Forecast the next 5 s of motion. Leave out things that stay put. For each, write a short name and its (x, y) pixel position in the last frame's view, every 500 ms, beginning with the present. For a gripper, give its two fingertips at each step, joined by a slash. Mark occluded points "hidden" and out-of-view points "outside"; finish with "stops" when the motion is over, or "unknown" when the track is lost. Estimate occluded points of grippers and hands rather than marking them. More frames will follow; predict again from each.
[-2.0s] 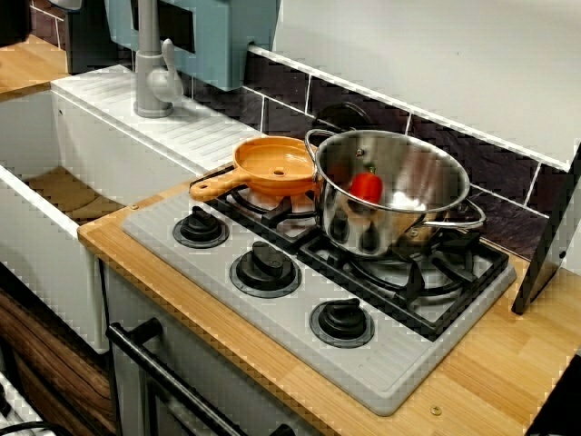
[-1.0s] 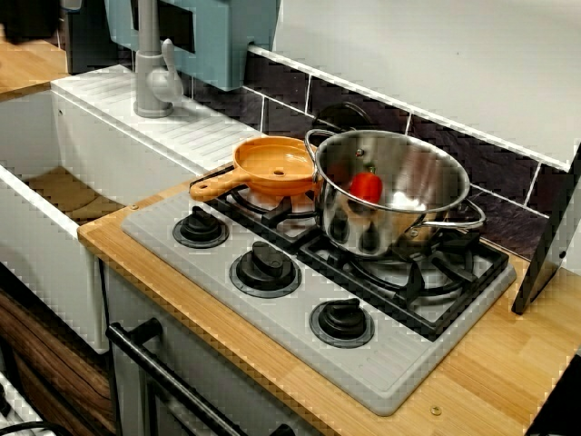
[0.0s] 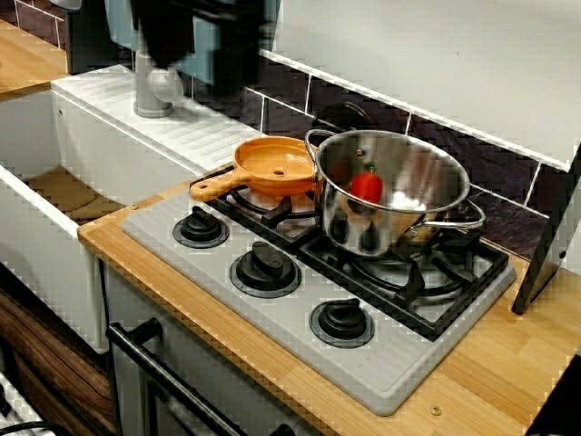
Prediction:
red chili pepper: (363, 196) (363, 196) (363, 196) (363, 196) (363, 196) (363, 196) (363, 196) (362, 195) (357, 191) (353, 190) (352, 190)
stainless steel pot: (390, 193) (390, 193) (390, 193) (390, 193) (390, 193) (390, 193) (390, 193) (389, 193) (382, 189) (374, 188) (371, 188)
black robot gripper: (163, 65)/(227, 94) (271, 84)/(333, 106) (326, 104)/(383, 122) (334, 129)/(390, 148) (342, 154)/(397, 174) (339, 165)/(393, 186) (333, 171)/(388, 190) (332, 175)/(386, 192) (328, 184)/(380, 201) (322, 189)/(376, 206) (321, 190)/(375, 207)

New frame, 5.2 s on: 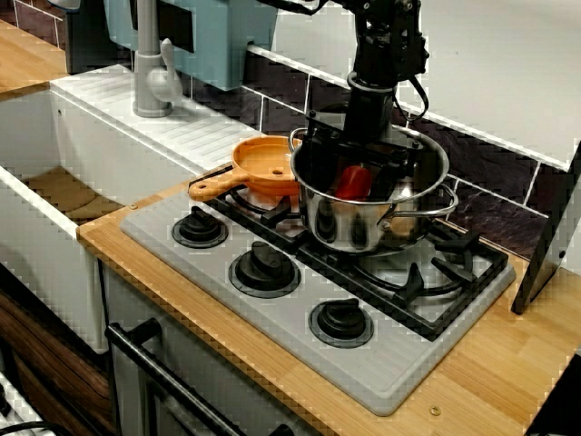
red chili pepper: (351, 190) (354, 193) (352, 205) (352, 209) (361, 212) (364, 215) (363, 200) (359, 158) (343, 117) (319, 86) (281, 57)
stainless steel pot: (369, 188) (366, 192) (361, 204) (360, 209) (361, 209) stops
black robot gripper: (320, 191)/(375, 208) (323, 195)/(378, 213) (327, 202)/(383, 221) (330, 205)/(386, 225) (330, 215)/(387, 236) (332, 223)/(384, 243) (335, 208)/(380, 223) (335, 161)/(377, 172) (320, 124)/(360, 134) (297, 94)/(336, 104) (261, 64)/(299, 74)

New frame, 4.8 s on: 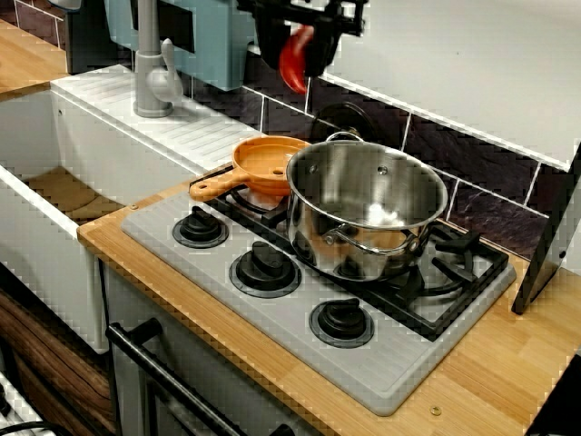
red chili pepper: (295, 59) (259, 54) (238, 58) (242, 78) (261, 97) (269, 114) (270, 129) (271, 144) (272, 152) stops
black robot gripper: (274, 67)/(313, 76) (241, 60)/(277, 70) (222, 62)/(256, 74) (228, 80)/(261, 94) (247, 99)/(279, 112) (253, 112)/(288, 126) (251, 121)/(291, 137) (250, 130)/(294, 149) (240, 117)/(288, 136) (217, 71)/(269, 88) (181, 45)/(237, 61)

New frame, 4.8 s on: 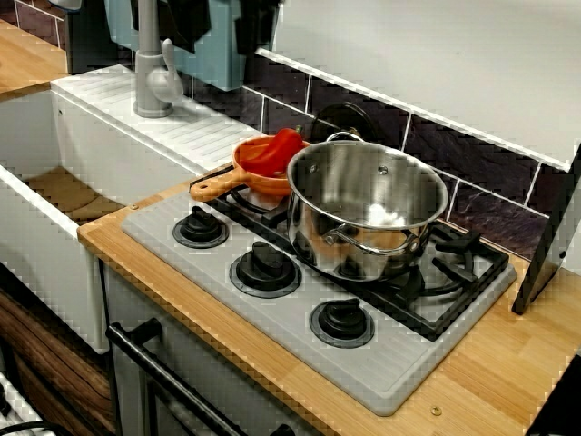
stainless steel pot: (365, 209) (365, 209) (365, 209) (365, 209) (365, 209) (365, 209) (365, 209) (369, 206) (388, 196) (392, 194) (392, 194)
black robot gripper: (191, 40)/(246, 54) (166, 52)/(223, 70) (171, 79)/(223, 99) (189, 125)/(215, 136) (206, 164)/(216, 170) (225, 187)/(235, 192) (241, 204)/(251, 210) (264, 216)/(273, 221) (293, 215)/(302, 220) (294, 213)/(306, 219) (273, 190)/(296, 208)

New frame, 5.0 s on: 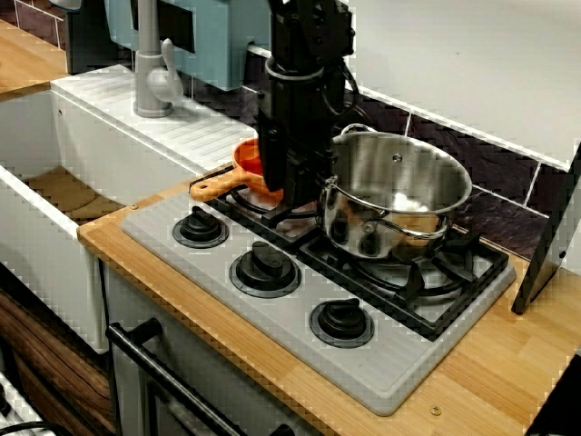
stainless steel pot: (392, 194) (392, 194) (392, 194) (392, 194) (393, 195) (396, 196) (398, 197) (401, 198) (404, 199) (409, 201) (409, 201)
black robot gripper: (273, 190)/(296, 208) (246, 144)/(282, 169) (250, 108)/(290, 133) (265, 110)/(285, 122) (280, 117)/(288, 120) (294, 130)/(303, 133) (308, 142)/(317, 145) (320, 153)/(329, 156) (322, 155)/(331, 158) (325, 158)/(334, 160) (306, 139)/(333, 151)

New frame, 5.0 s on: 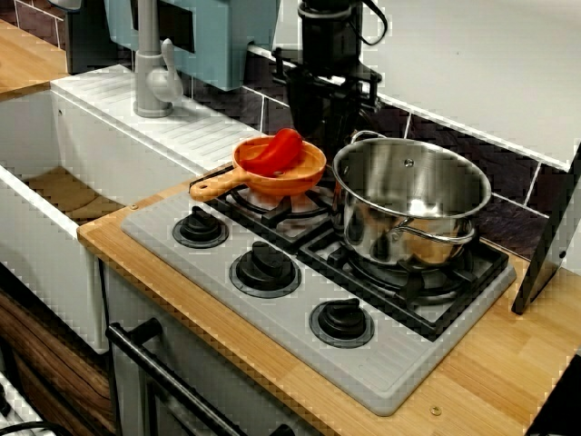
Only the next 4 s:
black robot gripper: (306, 139)/(333, 151) (278, 120)/(317, 135) (256, 107)/(303, 124) (240, 102)/(286, 121) (240, 114)/(283, 132) (239, 126)/(281, 143) (242, 134)/(285, 151) (247, 142)/(290, 159) (250, 150)/(292, 169)

